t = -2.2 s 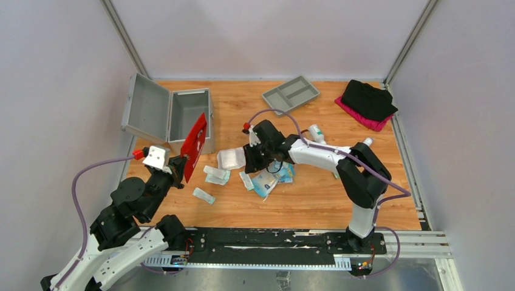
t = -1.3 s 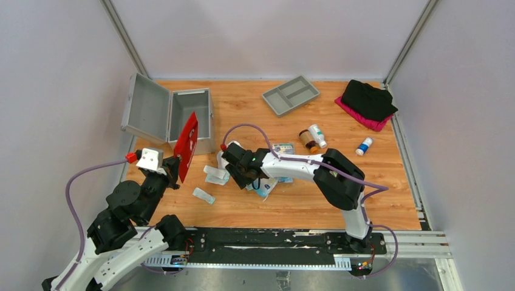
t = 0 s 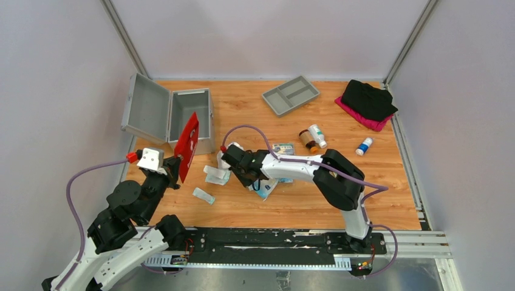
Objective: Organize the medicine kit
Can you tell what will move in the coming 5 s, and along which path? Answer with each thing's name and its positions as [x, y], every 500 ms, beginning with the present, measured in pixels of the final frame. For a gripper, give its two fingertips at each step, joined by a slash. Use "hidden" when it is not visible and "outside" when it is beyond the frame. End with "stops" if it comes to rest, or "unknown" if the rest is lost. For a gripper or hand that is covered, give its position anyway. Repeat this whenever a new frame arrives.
red first aid pouch: [188, 145] [212, 158] [236, 171] [248, 181] [249, 187] [249, 190] [247, 193] [248, 191] [230, 161] [194, 142] [192, 143]
narrow white sachet: [248, 182] [255, 178] [263, 174] [267, 175] [270, 181] [269, 186] [262, 190] hidden hidden hidden hidden
robot's left gripper: [180, 155]/[181, 155] [202, 158]/[203, 158] [232, 174]/[232, 174] [236, 182]/[236, 183] [239, 188]/[239, 189] [239, 190]/[239, 191] [241, 192]/[241, 193] [239, 190]/[239, 191] [216, 163]/[217, 163] [185, 149]/[186, 150] [185, 151]/[186, 151]
robot's right gripper: [246, 181]/[246, 181] [263, 159]/[263, 159] [269, 171]/[269, 171] [274, 182]/[274, 182] [276, 183]/[276, 183] [274, 187]/[274, 187] [259, 193]/[258, 191] [261, 190]/[259, 182] [280, 164]/[288, 154] [246, 165]/[256, 162] [225, 175]/[236, 174]

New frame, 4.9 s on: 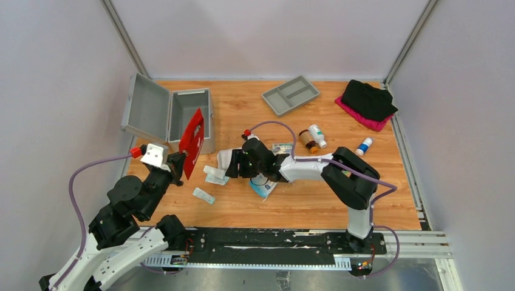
red first aid pouch: [192, 143] [194, 144] [195, 145] [196, 146] [199, 147] [205, 149] [212, 151] [237, 163] [258, 182] [260, 187] [255, 179]
wide pale blue dressing packet: [218, 178] [218, 178] [217, 178] [214, 178] [217, 176] [231, 168] [246, 161] [270, 160] [287, 178] [289, 180] [278, 171]
small white wipe packet: [214, 171] [214, 171] [213, 171] [210, 172] [209, 174] [212, 178] [214, 183] [215, 184] hidden hidden hidden
robot's left gripper: [185, 151]/[186, 151] [187, 152]/[187, 152] [187, 153]/[188, 153] [188, 154]/[188, 154] [188, 154]/[189, 154] [189, 155]/[190, 155] [197, 157]/[197, 157] [227, 166]/[227, 167] [240, 186]/[240, 186] [241, 188]/[241, 188] [237, 180]/[237, 180]
robot's right gripper: [226, 174]/[237, 173] [223, 171]/[234, 171] [223, 169]/[231, 170] [220, 171]/[225, 172] [222, 175]/[222, 175] [227, 177]/[227, 177] [248, 162]/[248, 162] [281, 155]/[281, 155] [302, 174]/[302, 174] [305, 171]/[305, 171] [294, 166]/[294, 166]

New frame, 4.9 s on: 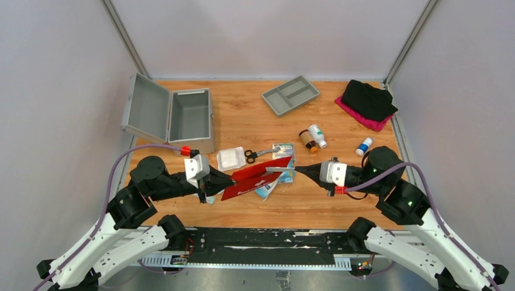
red first aid pouch: [255, 178] [254, 182] [254, 179] [251, 178] [233, 165] [211, 149] [190, 138] [177, 133] [178, 135] stops
wide pale blue dressing packet: [280, 170] [273, 174] [268, 173] [264, 171] hidden hidden hidden hidden hidden hidden hidden
robot's left gripper: [238, 180]/[238, 181] [237, 183]/[237, 184] [236, 182]/[236, 183] [235, 180]/[235, 181] [233, 177]/[233, 177] [212, 156]/[213, 156] [181, 147]/[182, 147] [171, 142]/[171, 143] [171, 143]/[172, 143] [175, 144]/[175, 144] [176, 145]/[177, 145]
robot's right gripper: [295, 168]/[295, 168] [284, 166]/[284, 166] [276, 171]/[276, 171] [271, 166]/[271, 166] [276, 167]/[276, 162] [280, 153]/[282, 147] [241, 179]/[246, 174] [206, 195]/[211, 191] [204, 196]/[210, 191] [205, 200]/[211, 194] [210, 199]/[210, 199]

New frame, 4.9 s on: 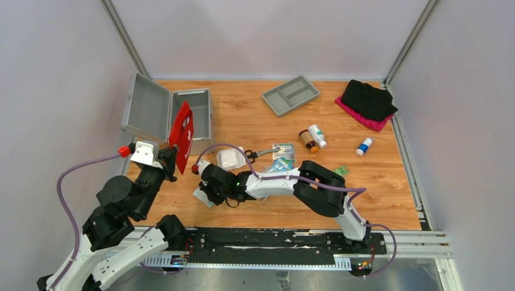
red first aid pouch: [182, 137] [183, 137] [196, 142] [199, 144] [187, 139] stops
teal-edged bandage strip: [204, 197] [209, 200] [217, 203] [219, 203] [219, 203] [219, 203] [218, 207] [217, 208] [217, 209] hidden [214, 207]
robot's left gripper: [176, 145]/[177, 145] [175, 145]/[176, 145] [188, 149]/[188, 149] [191, 151]/[192, 151] [179, 146]/[180, 147] stops
robot's right gripper: [209, 200]/[210, 199] [217, 199]/[217, 199] [244, 169]/[244, 169] [242, 176]/[249, 169] [226, 193]/[232, 186] [221, 204]/[225, 195] [221, 210]/[225, 200] [221, 209]/[224, 200] [217, 211]/[221, 201] [220, 214]/[223, 205] [222, 209]/[223, 207]

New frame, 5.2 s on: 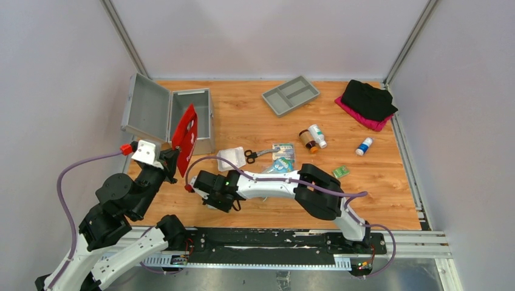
red first aid pouch: [185, 140] [200, 144] [239, 158] [244, 165] [245, 167] [249, 166] [239, 158] [205, 142] [172, 135] stops
teal-edged bandage strip: [214, 207] hidden [266, 148] [259, 151] [254, 161] [251, 167] [248, 152] [212, 132] [178, 122] stops
robot's left gripper: [179, 147]/[179, 147] [193, 151]/[194, 151] [227, 164]/[227, 164] [230, 168]/[231, 169] [230, 169]/[231, 169] [230, 169]/[230, 170] [223, 161]/[224, 162] [195, 150]/[196, 150] [164, 146]/[164, 146] stops
robot's right gripper: [224, 207]/[224, 207] [261, 177]/[261, 177] [272, 147]/[272, 147] [266, 147]/[266, 147] [253, 159]/[253, 158] [254, 172]/[253, 163] [264, 161]/[265, 150] [258, 158]/[264, 149] [220, 178]/[230, 169] [211, 190]/[222, 180] [214, 191]/[220, 184]

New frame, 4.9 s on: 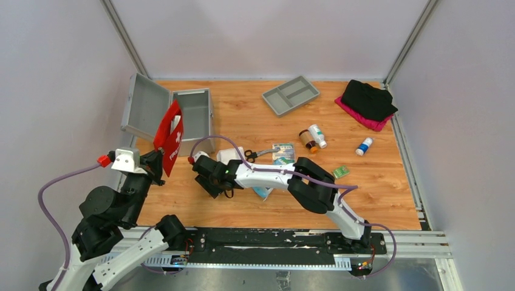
red first aid pouch: [169, 137] [172, 138] [182, 140] [206, 147] [230, 154] [248, 160] [248, 162] [248, 161] [247, 159] [245, 159] [243, 162]
teal-edged bandage strip: [175, 124] [178, 125] [189, 128] [214, 135] [239, 143] [257, 150] [257, 155] [257, 155] [256, 153] [253, 153] [251, 151]
small white wipe packet: hidden hidden hidden hidden hidden [265, 146] [262, 153] [260, 154] [259, 151] [256, 151] [254, 150]
robot's left gripper: [162, 147]/[162, 147] [164, 148]/[165, 148] [174, 148]/[175, 148] [220, 154]/[221, 154] [234, 162]/[234, 162] stops
robot's right gripper: [213, 192]/[220, 184] [220, 188]/[221, 187] [244, 171]/[244, 171] [277, 148]/[277, 148] [276, 143]/[276, 143] [265, 153]/[265, 153] [262, 160]/[260, 156] [279, 152]/[282, 145] [273, 140]/[275, 138] [257, 150]/[258, 149] [257, 151]/[258, 151]

